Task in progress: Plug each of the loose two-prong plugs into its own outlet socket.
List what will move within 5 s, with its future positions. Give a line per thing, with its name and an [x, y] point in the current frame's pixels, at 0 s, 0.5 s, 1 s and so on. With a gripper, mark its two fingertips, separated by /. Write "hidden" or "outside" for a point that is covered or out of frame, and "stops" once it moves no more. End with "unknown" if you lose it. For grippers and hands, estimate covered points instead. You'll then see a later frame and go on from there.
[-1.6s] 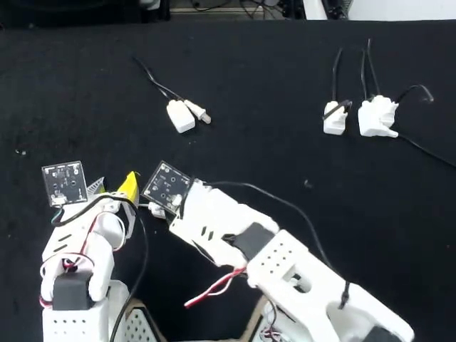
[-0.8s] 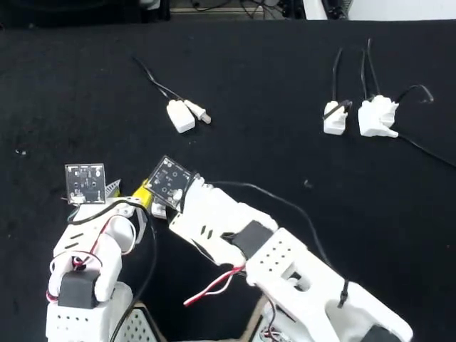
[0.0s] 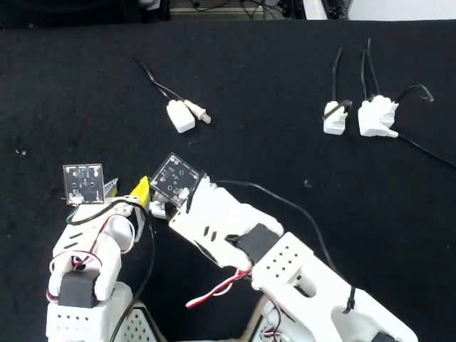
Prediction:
white two-prong plug: hidden hidden hidden hidden hidden hidden [180, 170] [179, 161] [176, 157] hidden [169, 164]
left gripper: [118, 178]/[146, 176] [118, 179]/[146, 177] [119, 180]/[147, 178] [124, 180]/[151, 180] [128, 181]/[156, 181] [125, 182]/[153, 182] [123, 184]/[151, 183] [123, 187]/[151, 186] stops
right gripper: [166, 203]/[173, 194] [166, 203]/[173, 194] [166, 203]/[173, 194] [166, 203]/[173, 193] [170, 197]/[177, 187] [172, 189]/[179, 180] [178, 175]/[185, 166] [177, 167]/[185, 157] [173, 163]/[181, 154] [170, 162]/[177, 153] [168, 166]/[176, 157]

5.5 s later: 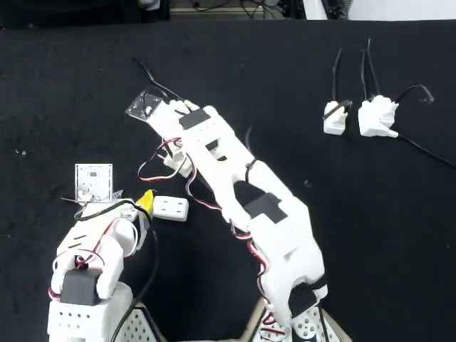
white two-prong plug: [169, 160] [168, 161] [167, 161] [170, 167] [162, 171] [159, 174] hidden hidden hidden [157, 179] [157, 177]
left gripper: [123, 190]/[151, 190] [123, 190]/[151, 190] [122, 188]/[150, 188] [119, 172]/[149, 171] [120, 172]/[149, 171] [114, 174]/[142, 171] [107, 169]/[136, 166] [116, 169]/[146, 169] [119, 172]/[148, 173] [119, 174]/[147, 175] [119, 176]/[147, 177]
right gripper: [167, 165]/[175, 156] [166, 166]/[174, 157] [166, 166]/[174, 157] [168, 171]/[176, 162] [161, 177]/[168, 167] [158, 180]/[166, 171] [161, 183]/[168, 174] [160, 185]/[168, 176] [156, 188]/[164, 178] [156, 187]/[164, 177] [156, 184]/[164, 174]

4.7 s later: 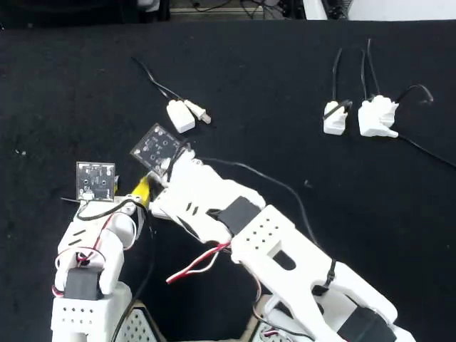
white outlet socket with black cord: [169, 208] [169, 208] [169, 208] [169, 208] [169, 208] [169, 208] [168, 205] [168, 204] [168, 203] [168, 202] [166, 197]
left gripper: [118, 175]/[147, 176] [119, 177]/[147, 177] [105, 178]/[133, 175] [92, 180]/[118, 172] [80, 181]/[107, 170] stops
right gripper: [157, 185]/[165, 176] [156, 182]/[164, 173] [163, 190]/[170, 181] [169, 198]/[177, 189] [174, 206]/[182, 197] [172, 215]/[180, 206] [182, 204]/[189, 195] [180, 202]/[188, 193] [178, 206]/[186, 197] [186, 206]/[194, 197] [188, 194]/[196, 185]

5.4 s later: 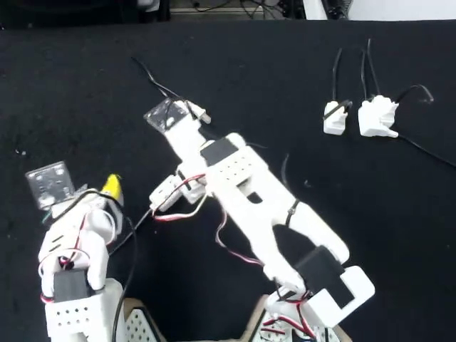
white outlet socket with black cord: [165, 194] [168, 194] [172, 198] [179, 205] [180, 207] [186, 210] [195, 214] stops
white two-prong plug: hidden hidden hidden hidden hidden hidden hidden [215, 204] [207, 202] [202, 202] [203, 203]
left gripper: [87, 184]/[115, 175] [115, 181]/[141, 176] [136, 183]/[161, 180] [149, 192]/[175, 189] [138, 206]/[163, 204] [144, 213]/[169, 213] [149, 211]/[173, 212] [117, 198]/[141, 193] [110, 195]/[134, 188] [113, 197]/[138, 190] [113, 197]/[138, 190]
right gripper: [191, 188]/[199, 180] [203, 181]/[212, 173] [212, 176]/[222, 169] [218, 175]/[228, 168] [219, 176]/[229, 170] [219, 177]/[229, 170] [218, 180]/[228, 174] [212, 197]/[222, 190] [203, 204]/[212, 197] [198, 205]/[207, 197] [198, 206]/[208, 198]

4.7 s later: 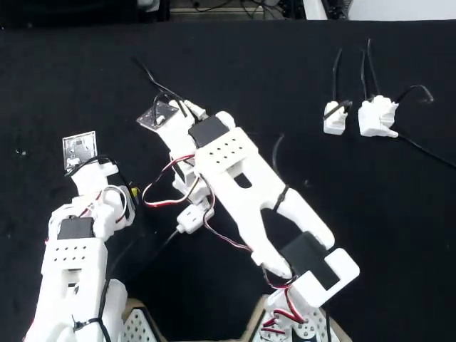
white outlet socket with black cord: [195, 214] [195, 214] [195, 214] [195, 214] [196, 214] [195, 215] [195, 217] [190, 222] stops
white two-prong plug: [202, 202] [203, 204] [204, 205] [204, 205] [209, 202] [205, 204] [205, 209] [199, 214] [196, 215] [195, 216] hidden
left gripper: [113, 197]/[138, 190] [113, 197]/[138, 190] [113, 197]/[138, 190] [113, 197]/[138, 190] [113, 197]/[138, 190] [113, 197]/[138, 190] [113, 197]/[138, 190] [113, 197]/[138, 190] [113, 197]/[138, 190] [102, 198]/[125, 190] [58, 208]/[79, 195]
right gripper: [197, 205]/[207, 197] [199, 207]/[208, 199] [200, 208]/[209, 200] [200, 208]/[209, 200] [204, 204]/[214, 197] [201, 207]/[210, 199] [201, 212]/[210, 204] [195, 217]/[204, 209] [193, 219]/[201, 210] [192, 221]/[198, 211] [195, 223]/[197, 212]

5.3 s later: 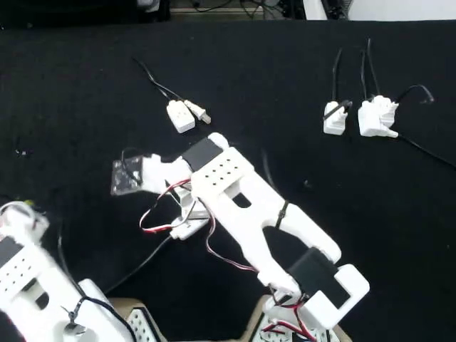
white outlet socket with black cord: [190, 224] [190, 224] [190, 224] [184, 214] hidden [278, 113] [288, 123] [293, 113] [277, 102] [253, 96] [252, 96]
left gripper: [12, 220]/[30, 202] [0, 255]/[14, 237] [0, 255]/[14, 237] [1, 255]/[15, 237] [4, 252]/[19, 234] [50, 218]/[70, 204] [90, 214]/[113, 206] stops
right gripper: [199, 222]/[199, 209] [200, 225]/[196, 214] [201, 227]/[196, 215] [193, 216]/[190, 205] [209, 187]/[216, 178] [266, 136]/[277, 134] [286, 136]/[298, 135] [290, 126]/[302, 126] [275, 115]/[287, 114] [252, 109]/[264, 107] [250, 109]/[262, 107]

